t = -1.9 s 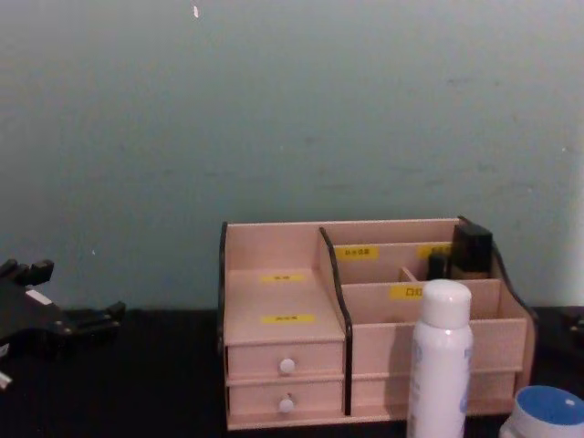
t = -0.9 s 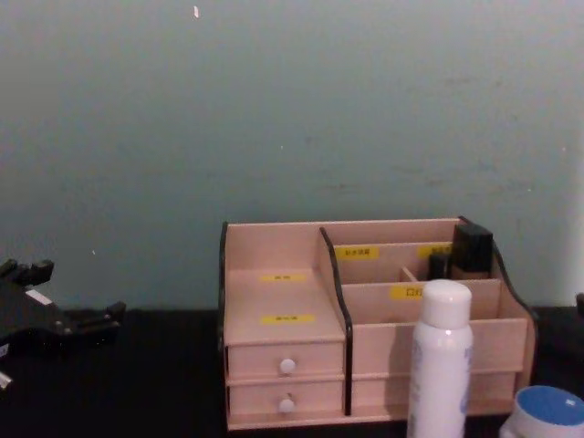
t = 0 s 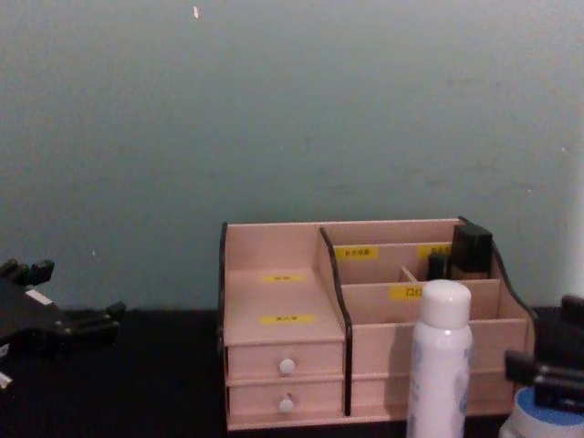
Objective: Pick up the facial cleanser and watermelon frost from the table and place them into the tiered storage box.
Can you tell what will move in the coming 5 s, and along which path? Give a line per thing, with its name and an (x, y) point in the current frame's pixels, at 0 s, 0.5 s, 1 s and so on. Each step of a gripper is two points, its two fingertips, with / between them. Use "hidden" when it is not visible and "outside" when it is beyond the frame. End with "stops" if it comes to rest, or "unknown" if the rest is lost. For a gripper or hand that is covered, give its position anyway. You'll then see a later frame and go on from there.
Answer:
white spray bottle: (441, 378) (441, 378) (441, 378) (441, 378) (441, 378) (441, 378) (441, 378) (442, 377) (443, 376) (443, 375) (443, 348)
robot's right gripper: (506, 367)/(561, 315) (457, 391)/(511, 343) (429, 380)/(484, 339) (415, 380)/(471, 342) (406, 388)/(462, 352) (404, 390)/(459, 356) (401, 392)/(457, 358) (406, 388)/(451, 360) (413, 383)/(445, 363) (413, 383)/(446, 363) (413, 363)/(446, 343)

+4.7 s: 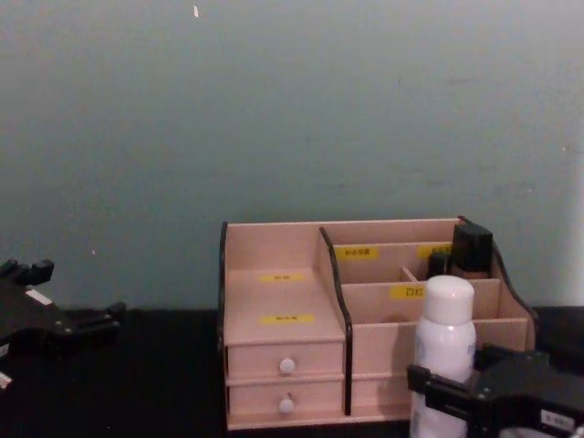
white spray bottle: (443, 374) (443, 331) (438, 243) (430, 209) (421, 189) (405, 190) (389, 197) (384, 211) (383, 223) (384, 235) (385, 239)
robot's right gripper: (413, 381)/(445, 360) (411, 343)/(444, 324) (407, 249)/(440, 238) (405, 207)/(439, 198) (395, 197)/(428, 190) (378, 204)/(410, 196) (363, 208)/(394, 200) (359, 223)/(390, 216) (358, 233)/(389, 225) (360, 248)/(391, 239) (361, 257)/(392, 248)

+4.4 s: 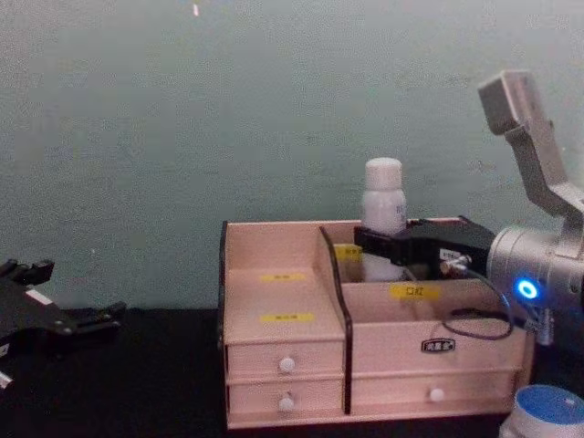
white spray bottle: (384, 234) (385, 239) (386, 243) (389, 258) stops
robot's right gripper: (360, 244)/(391, 236) (361, 255)/(391, 247) (363, 259)/(394, 250) (359, 260)/(396, 249) (353, 262)/(405, 247) (363, 236)/(417, 222) (388, 206)/(443, 190) (465, 232)/(520, 208) (531, 310)/outside (546, 379)/outside (541, 410)/outside

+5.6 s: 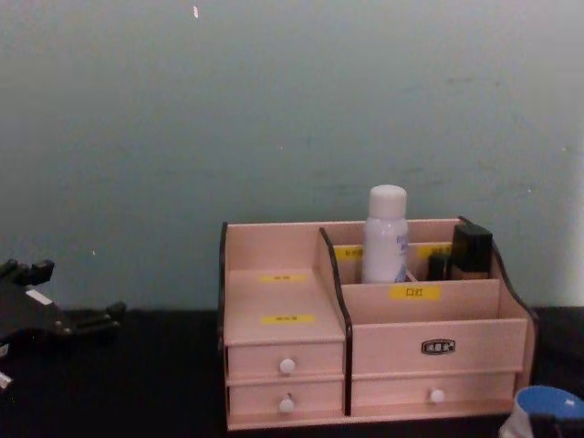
frosted jar with blue lid: (543, 435) (543, 435) (543, 435) (543, 435) (543, 435) (543, 435) (543, 435) (543, 435) (541, 430) (531, 414) (479, 355)
robot's right gripper: (534, 433)/outside outside/(581, 408) outside/(582, 415) outside/(582, 415) outside/(582, 414) outside/(582, 410) outside/(582, 411) (538, 436)/(573, 415) (538, 436)/(573, 415) (529, 417)/(563, 394) (476, 352)/(508, 331)

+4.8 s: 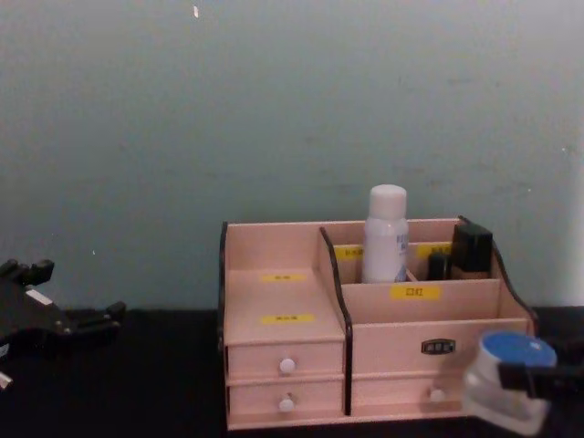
frosted jar with blue lid: (509, 382) (433, 315) (376, 286) (334, 275) (302, 275) (287, 276) (283, 280) stops
robot's right gripper: (503, 381)/(536, 359) (425, 313)/(458, 292) (365, 277)/(398, 259) (319, 270)/(353, 253) (292, 272)/(326, 255) (277, 273)/(310, 257) (273, 278)/(307, 262) (273, 283)/(307, 268) (275, 284)/(309, 269) (271, 288)/(314, 269) (269, 290)/(317, 268)

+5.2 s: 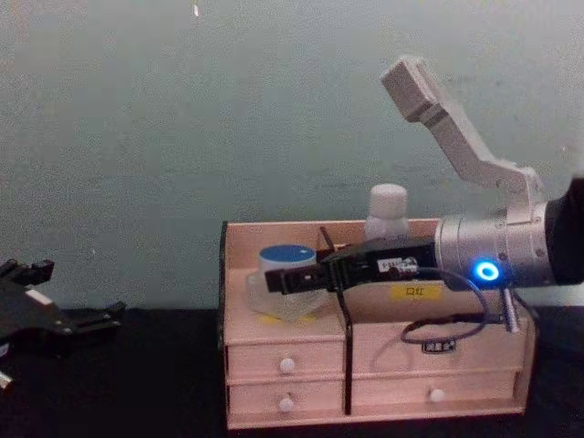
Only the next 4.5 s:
robot's right gripper: (269, 289)/(317, 268) (271, 260)/(320, 239) (349, 228)/(394, 210) (478, 235)/(531, 223) outside outside stops

